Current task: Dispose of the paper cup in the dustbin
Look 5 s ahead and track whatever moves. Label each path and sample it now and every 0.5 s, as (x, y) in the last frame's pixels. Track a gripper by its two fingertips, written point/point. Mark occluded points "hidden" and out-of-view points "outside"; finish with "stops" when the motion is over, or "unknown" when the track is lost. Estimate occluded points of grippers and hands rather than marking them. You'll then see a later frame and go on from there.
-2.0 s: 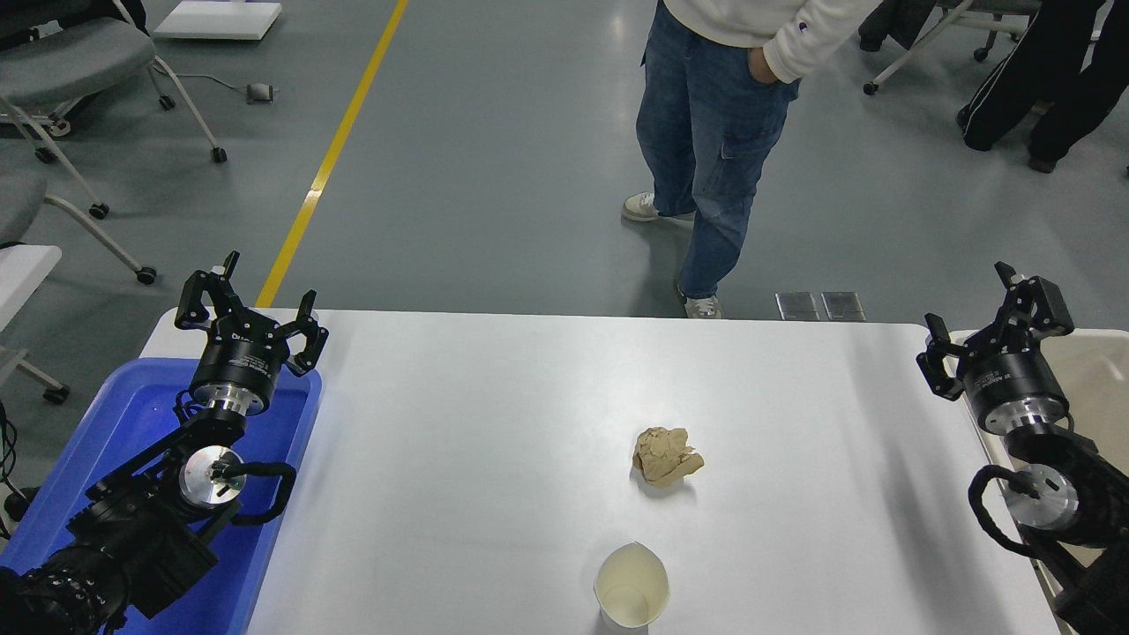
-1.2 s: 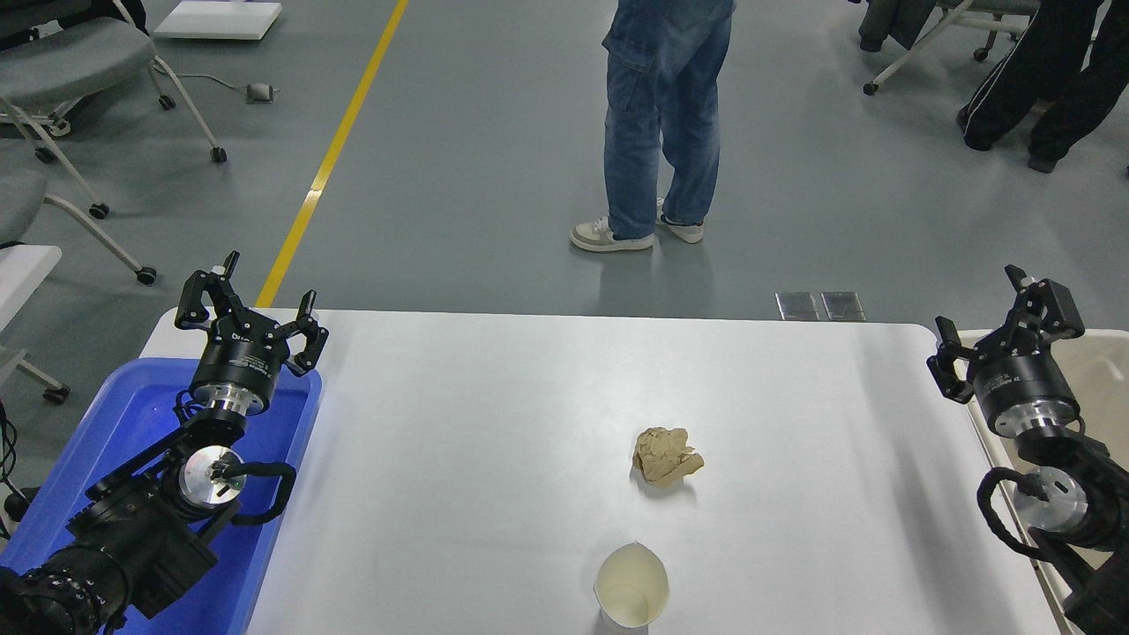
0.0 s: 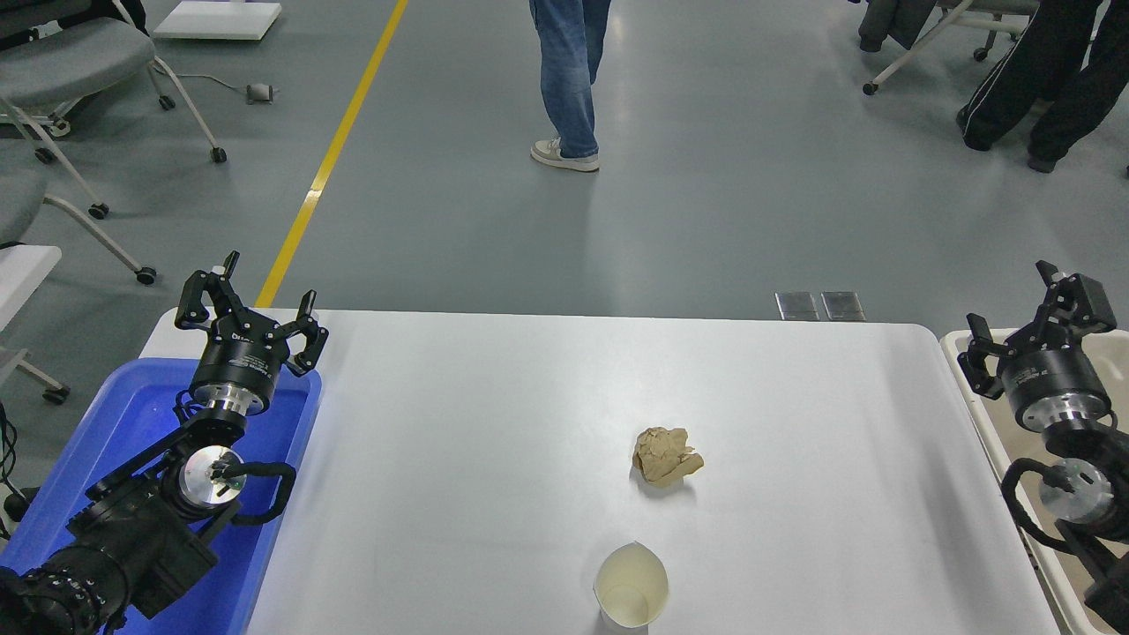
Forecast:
white paper cup: (630, 589) (630, 589) (630, 589) (630, 589) (630, 589) (630, 589) (632, 590) (640, 590) (639, 571) (641, 472) (663, 330)
right gripper: (972, 316)/(1041, 263) (953, 277)/(995, 212) (868, 306)/(838, 262) (774, 457)/(766, 439) (663, 545)/(658, 534) (634, 572)/(627, 561) (641, 588)/(633, 576) (664, 592)/(652, 577) (670, 573)/(657, 558) (680, 476)/(664, 467) (712, 342)/(694, 330)

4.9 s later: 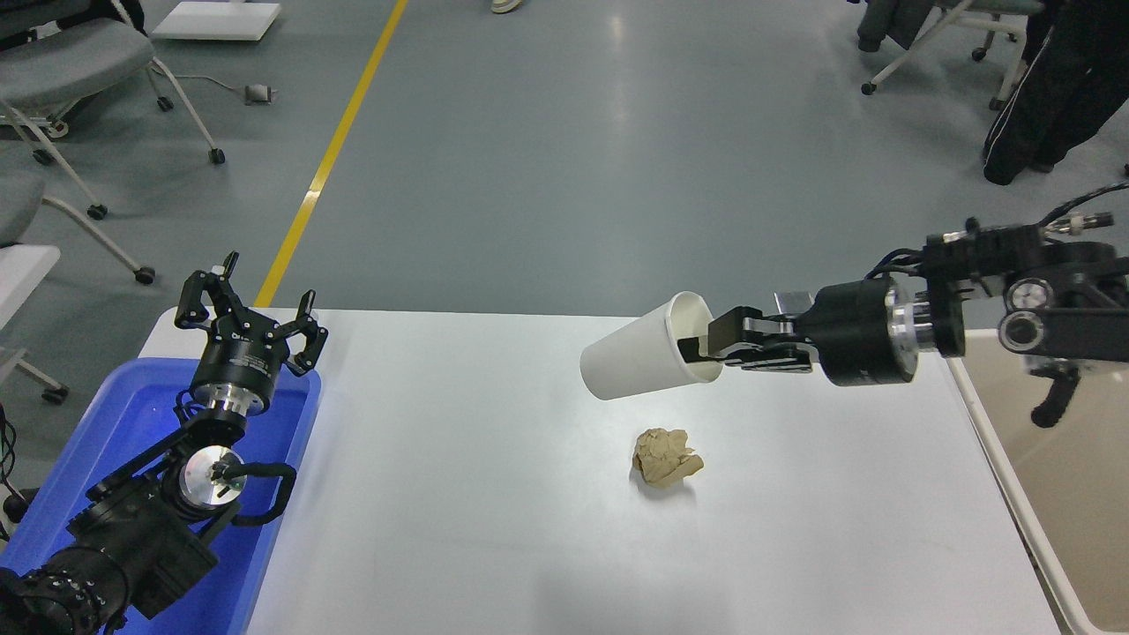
white paper cup: (651, 347) (714, 257) (993, 180) hidden hidden hidden (1094, 512) hidden hidden hidden hidden
right gripper: (699, 358)/(679, 347) (768, 276)/(754, 260) (1023, 208)/(1011, 196) outside outside outside outside outside outside (1064, 148)/(1071, 106) (1000, 166)/(1055, 108)

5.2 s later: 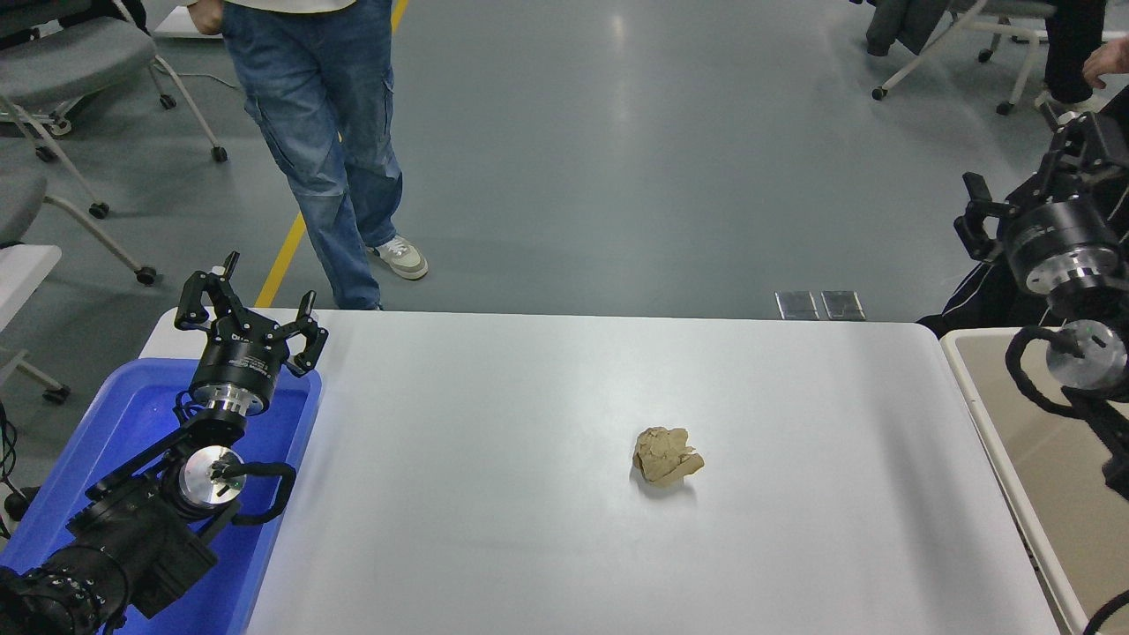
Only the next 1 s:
right gripper: (970, 175)/(1048, 109) (909, 255)/(978, 197) (888, 302)/(953, 251)

